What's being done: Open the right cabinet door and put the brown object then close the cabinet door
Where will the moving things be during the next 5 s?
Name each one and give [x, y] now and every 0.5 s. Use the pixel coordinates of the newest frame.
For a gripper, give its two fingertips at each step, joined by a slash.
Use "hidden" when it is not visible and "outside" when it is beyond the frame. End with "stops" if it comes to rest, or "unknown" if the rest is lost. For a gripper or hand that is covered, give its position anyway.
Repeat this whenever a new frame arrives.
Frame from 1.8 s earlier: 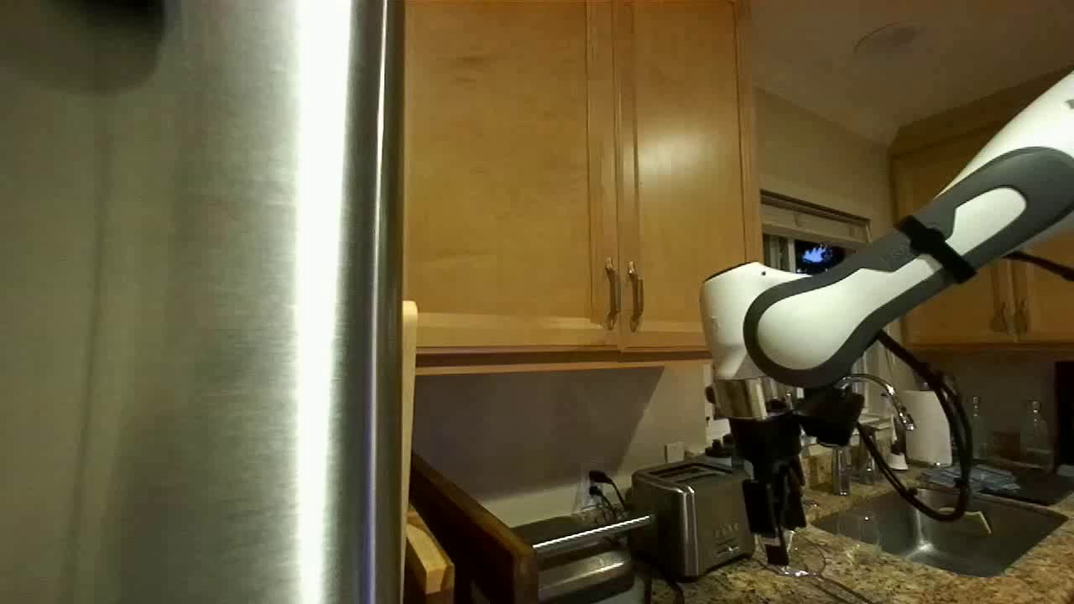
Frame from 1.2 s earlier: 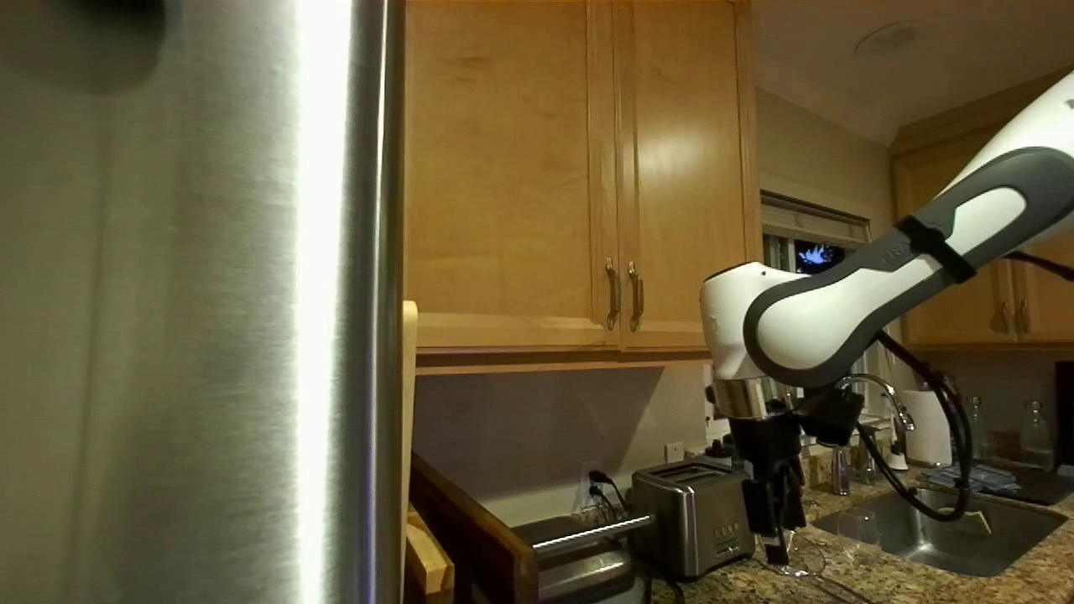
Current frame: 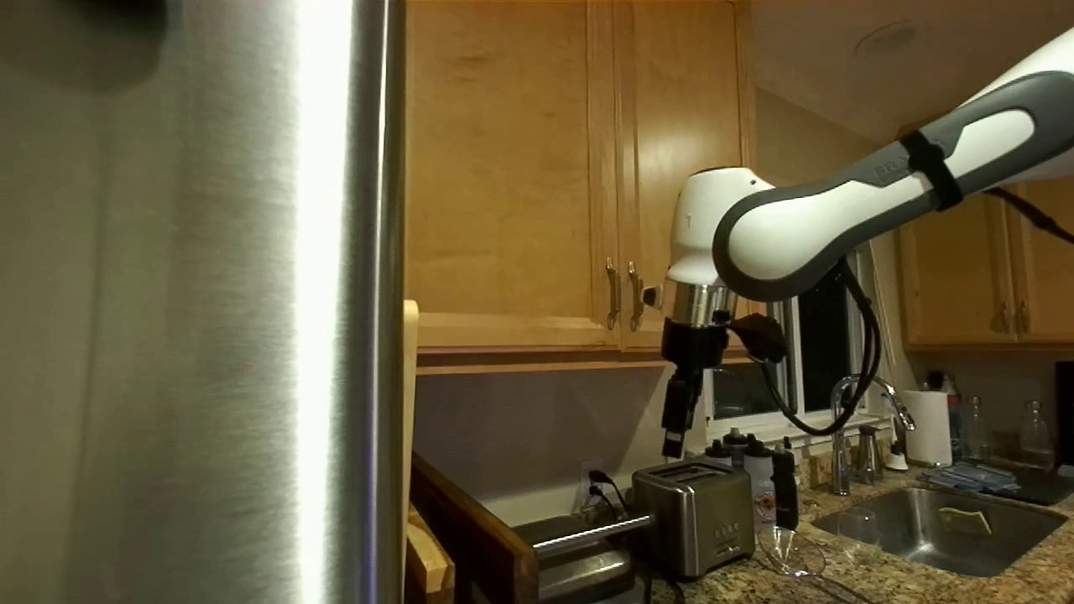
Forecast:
wooden cabinet door with metal handle: [688, 171] [688, 171] [688, 171] [688, 171] [688, 171] [688, 171] [688, 171] [688, 171] [691, 171] [714, 171] [755, 171]
gripper: [681, 428]/[671, 455] [703, 377]/[678, 395] [704, 362]/[677, 380] [696, 345]/[656, 354] [690, 316]/[646, 318] [674, 308]/[630, 304] [653, 310]/[627, 307] [640, 309]/[632, 308] [643, 309]/[636, 309] [700, 306]/[693, 306] [784, 303]/[774, 302]

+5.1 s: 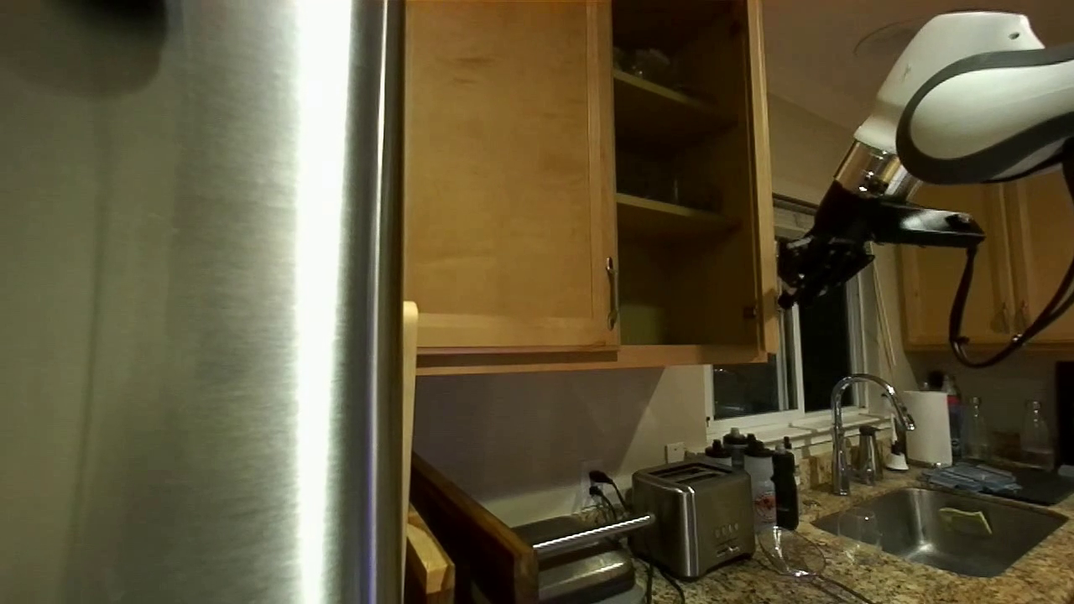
wooden cabinet door with metal handle: [765, 171] [736, 171] [728, 171] [721, 171] [718, 171] [714, 171] [722, 171] [767, 171] [826, 171] [857, 171] [884, 171]
gripper: [799, 305]/[784, 305] [855, 355]/[821, 365] [798, 323]/[748, 331] [747, 310]/[691, 310] [717, 306]/[664, 306] [715, 303]/[662, 306] [739, 303]/[684, 309] [829, 293]/[765, 310] [947, 273]/[874, 309] [922, 281]/[862, 318] [832, 312]/[783, 332]

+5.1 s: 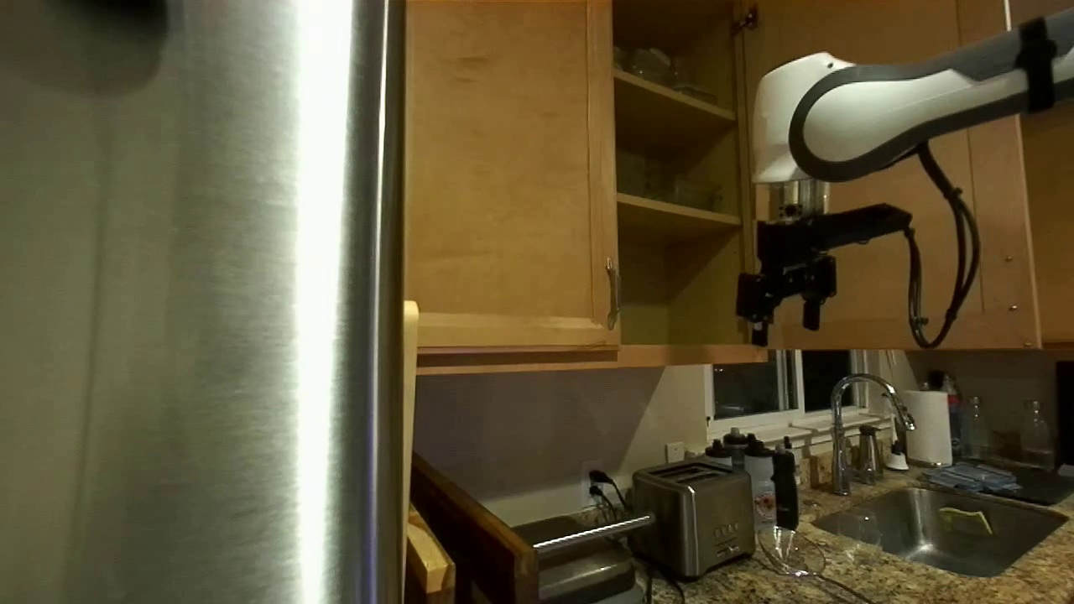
gripper: [807, 329]/[761, 344] [754, 399]/[716, 401] [754, 423]/[722, 422] [747, 426]/[722, 425] [716, 411]/[718, 412] [642, 377]/[660, 377] [622, 374]/[643, 374] [601, 379]/[638, 380] [524, 350]/[588, 367] [421, 370]/[484, 408] [378, 347]/[428, 372]

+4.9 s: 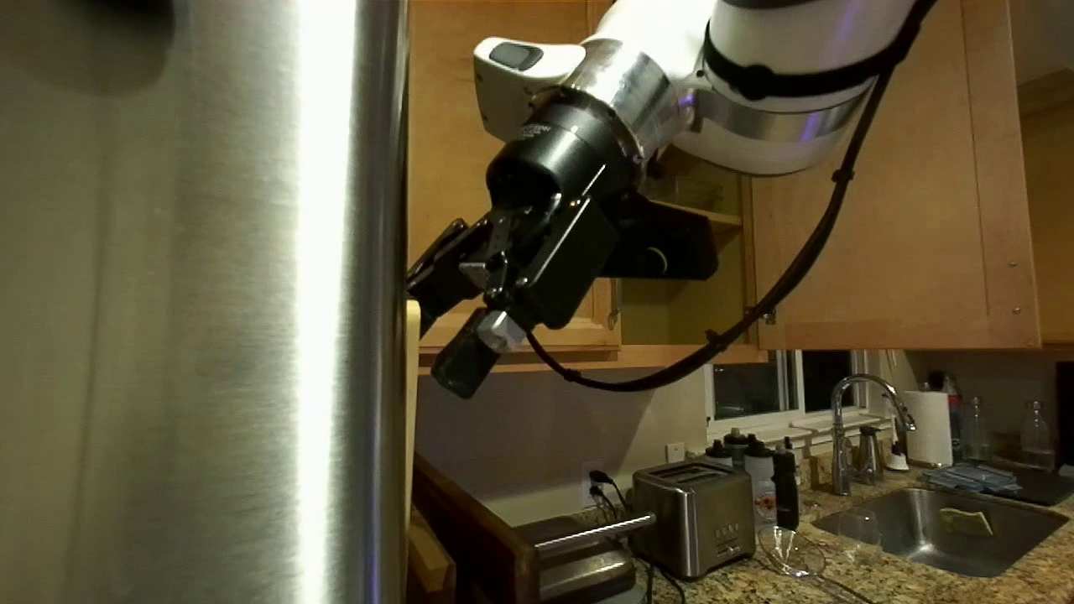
light brown wooden board: [404, 466] [404, 466] [409, 466] [432, 467] [530, 468] [651, 423] [703, 393] [708, 389] [718, 380] [711, 334] [689, 303]
gripper: [381, 350]/[437, 380] [377, 346]/[406, 359] [381, 344]/[396, 348] [394, 345]/[408, 347] [499, 353]/[509, 354] [609, 343]/[618, 348] [664, 326]/[673, 332] [663, 328]/[672, 334] [671, 328]/[680, 335] [684, 301]/[695, 309] [671, 279]/[683, 287]

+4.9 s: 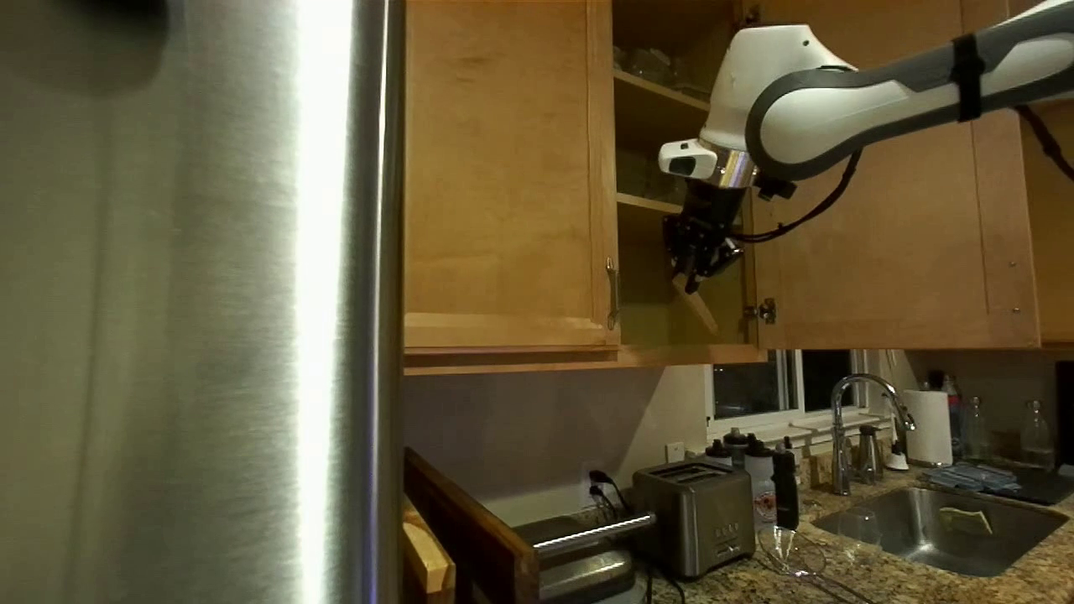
light brown wooden board: [695, 304] [673, 301] [661, 318] [657, 329] [658, 331] [658, 331] [656, 337] stops
gripper: [676, 282]/[688, 290] [660, 284]/[669, 293] [642, 301]/[650, 310] [636, 317]/[643, 325] [635, 318]/[642, 327] [634, 318]/[642, 327] [632, 319]/[642, 330] [619, 316]/[635, 334] [634, 297]/[660, 323] [669, 332]/[701, 352] [696, 383]/[731, 398]

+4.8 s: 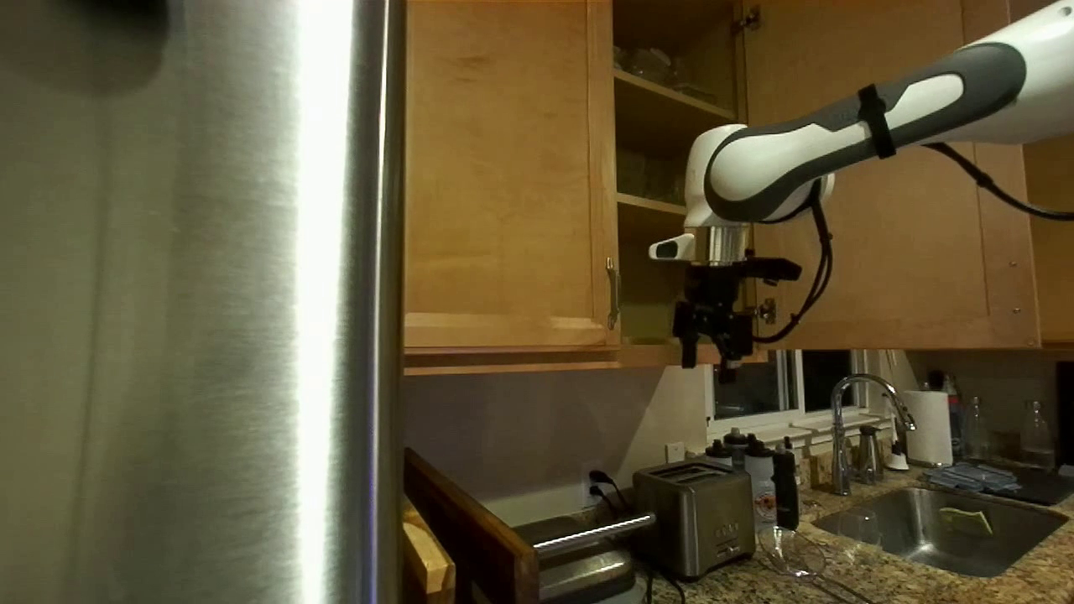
gripper: [689, 368]/[724, 384] [699, 388]/[734, 404] [713, 395]/[742, 410] [766, 419]/[778, 431] [840, 441]/[835, 451] [853, 439]/[842, 448] [880, 405]/[849, 415] [930, 363]/[888, 376] [935, 361]/[891, 374] [984, 350]/[929, 359] [1054, 322]/[989, 332]

